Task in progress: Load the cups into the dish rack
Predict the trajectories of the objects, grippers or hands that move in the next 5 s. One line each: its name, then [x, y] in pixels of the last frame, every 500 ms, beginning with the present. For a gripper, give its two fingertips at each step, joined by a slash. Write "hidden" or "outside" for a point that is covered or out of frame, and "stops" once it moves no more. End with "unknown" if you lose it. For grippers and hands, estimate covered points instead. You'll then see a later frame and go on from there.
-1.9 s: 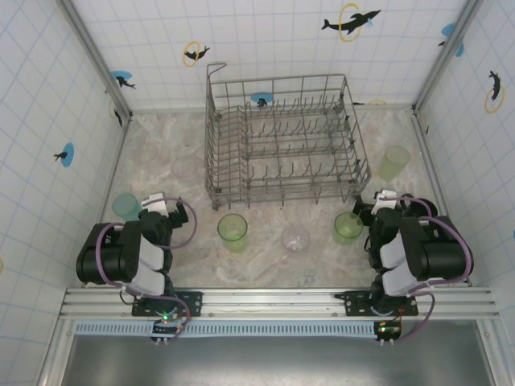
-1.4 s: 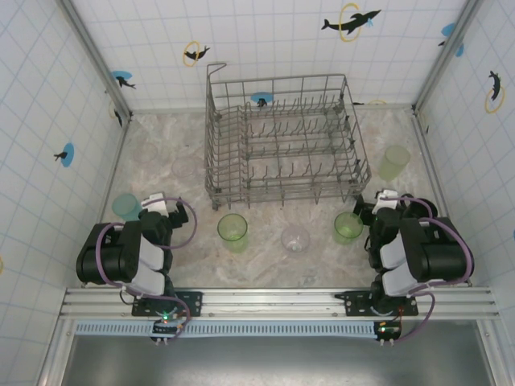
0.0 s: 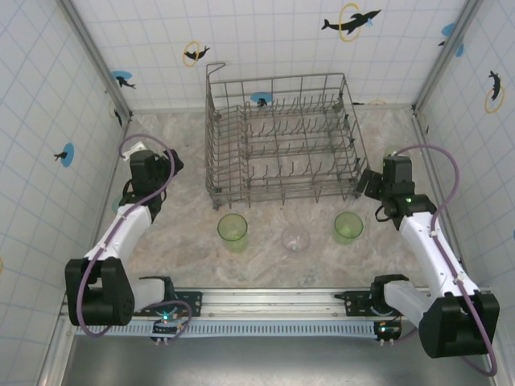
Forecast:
frosted pale green tumbler: [394, 162] [394, 162] [394, 162] [394, 161] [394, 159] [394, 156] [384, 134] [363, 105] [334, 104] [316, 103] [299, 102]
robot's left gripper: [152, 168]/[173, 152] [151, 162]/[173, 146] [149, 159]/[171, 143] [150, 160]/[172, 144] [151, 162]/[173, 146] [150, 162]/[173, 145] [147, 158]/[169, 141] [150, 146]/[170, 127] [169, 123]/[186, 104] [203, 106]/[217, 86] [235, 104]/[246, 84]
robot's right gripper: [364, 177]/[394, 187] [382, 156]/[413, 169] [383, 146]/[406, 158] [384, 143]/[400, 151] [382, 148]/[391, 152] [383, 151]/[384, 151] [385, 134]/[386, 134] [357, 104]/[358, 104] [323, 99]/[325, 99] [304, 108]/[305, 109] [299, 99]/[299, 100]

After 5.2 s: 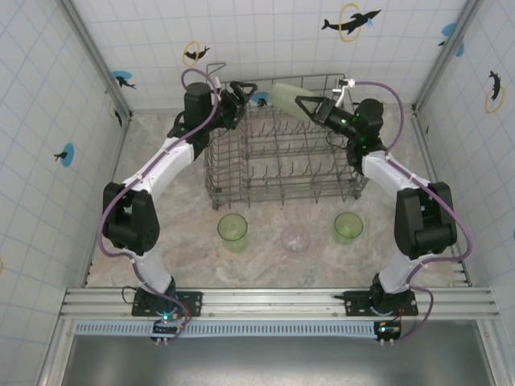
frosted pale green tumbler: [292, 101] [283, 106] [284, 108] [283, 111] [272, 109] [265, 111] [264, 113] [264, 115] [266, 117] [271, 123] [270, 127]
robot's left gripper: [246, 108]/[256, 87] [266, 107]/[274, 85] [273, 108]/[278, 93] [273, 106]/[277, 93] [260, 97]/[271, 87] [250, 96]/[265, 91] [252, 97]/[268, 94] [256, 100]/[272, 99] [259, 101]/[275, 100] [264, 107]/[280, 109] [260, 110]/[285, 113]
robot's right gripper: [297, 98]/[297, 98] [289, 103]/[289, 103] [288, 108]/[289, 108] [287, 112]/[290, 116] [303, 118]/[315, 125] [319, 131]/[340, 135] [324, 143]/[347, 146] [325, 147]/[348, 151] [327, 150]/[349, 153] [327, 154]/[350, 157] [328, 154]/[351, 157]

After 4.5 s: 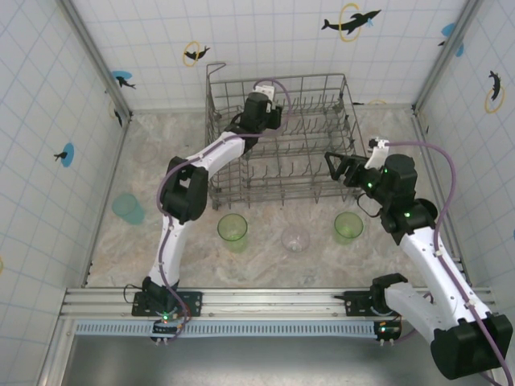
short translucent green cup: [348, 228] [348, 228] [348, 228] [348, 228] [348, 228] [348, 228] [348, 228] [348, 228] [350, 226] [357, 220] hidden
robot's left gripper: [264, 107]/[280, 109] [260, 110]/[285, 113] [251, 91]/[279, 92] [237, 101]/[266, 100] [228, 110]/[255, 106] [231, 124]/[256, 119] stops
robot's right gripper: [327, 154]/[350, 157] [328, 154]/[351, 157] [330, 154]/[353, 157] [333, 157]/[356, 162] [339, 167]/[366, 174] [336, 195]/[365, 199] [332, 223]/[350, 225] [332, 223]/[342, 224] [339, 223]/[340, 223] [357, 216]/[359, 216] [374, 196]/[375, 196]

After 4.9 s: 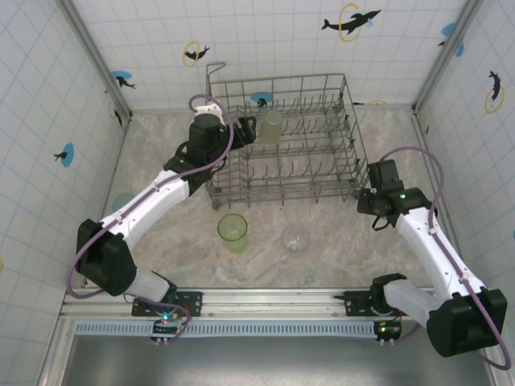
short translucent green cup: hidden hidden [355, 136] [338, 136] [316, 132] [308, 128] [303, 127] [301, 126] [300, 127] [300, 127] [306, 114]
robot's left gripper: [229, 127]/[254, 120] [228, 130]/[254, 123] [230, 129]/[256, 122] [250, 135]/[271, 124] [270, 132]/[283, 116] [278, 130]/[287, 112] [289, 131]/[293, 113] [289, 122]/[291, 110] [290, 122]/[292, 109] [294, 125]/[296, 111] [298, 119]/[303, 107]
robot's right gripper: [370, 202]/[371, 202] [381, 166]/[382, 166] [364, 141]/[365, 141] [330, 139]/[331, 139] [315, 131]/[316, 131] [310, 126]/[310, 126] [303, 126]/[303, 126] [302, 125]/[303, 126] [302, 126]/[302, 126] [299, 128]/[300, 128] [298, 130]/[307, 133]

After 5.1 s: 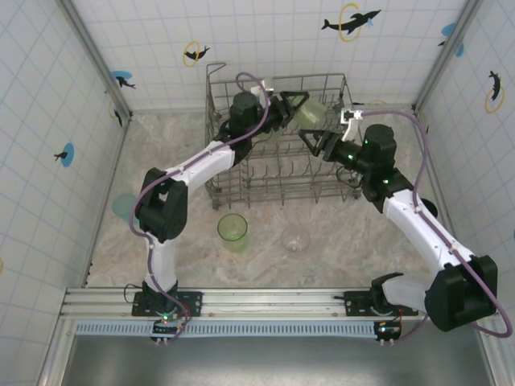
short translucent green cup: [307, 111] [304, 101] [305, 106] [306, 112] [305, 115] [303, 117] [303, 117] [302, 121] [302, 126] [302, 131] [302, 131]
robot's left gripper: [301, 107]/[308, 97] [296, 93]/[311, 90] [304, 107]/[321, 113] [299, 101]/[317, 107] [298, 97]/[316, 103] [295, 101]/[312, 108] [295, 102]/[312, 109] [291, 101]/[316, 110] [288, 99]/[313, 106] [279, 87]/[306, 93] [270, 104]/[294, 107]
robot's right gripper: [301, 132]/[313, 134] [320, 142]/[343, 145] [339, 151]/[365, 156] [341, 153]/[367, 157] [343, 152]/[369, 157] [344, 155]/[369, 160] [345, 156]/[371, 161] [346, 156]/[371, 162] [348, 156]/[374, 162] [361, 158]/[388, 170] [383, 166]/[412, 183]

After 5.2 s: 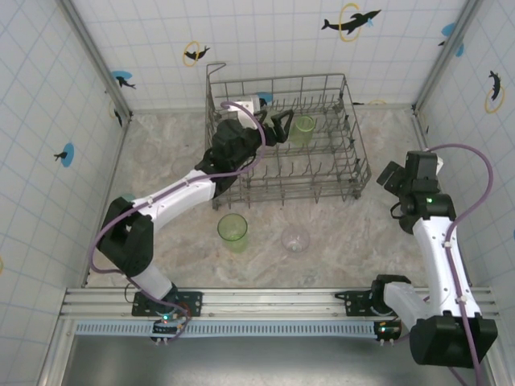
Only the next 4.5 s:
black mug: [418, 215] [418, 215] [417, 215] [413, 213] [408, 208] [403, 203] [400, 180] [394, 147] [363, 128] [317, 120]
robot's left gripper: [268, 112]/[292, 113] [256, 129]/[280, 129] [244, 135]/[270, 133] [242, 138]/[268, 136] [241, 137]/[268, 135] [239, 138]/[265, 135] [236, 137]/[264, 134] [233, 133]/[261, 129] [223, 138]/[250, 131] [229, 140]/[252, 133]
robot's right gripper: [389, 171]/[418, 189] [392, 190]/[421, 207] [394, 204]/[421, 216] [396, 198]/[408, 203] [395, 202]/[398, 204] [390, 200]/[392, 201] [394, 177]/[396, 178] [396, 144]/[398, 145] [349, 129]/[351, 130] [316, 117]/[318, 118]

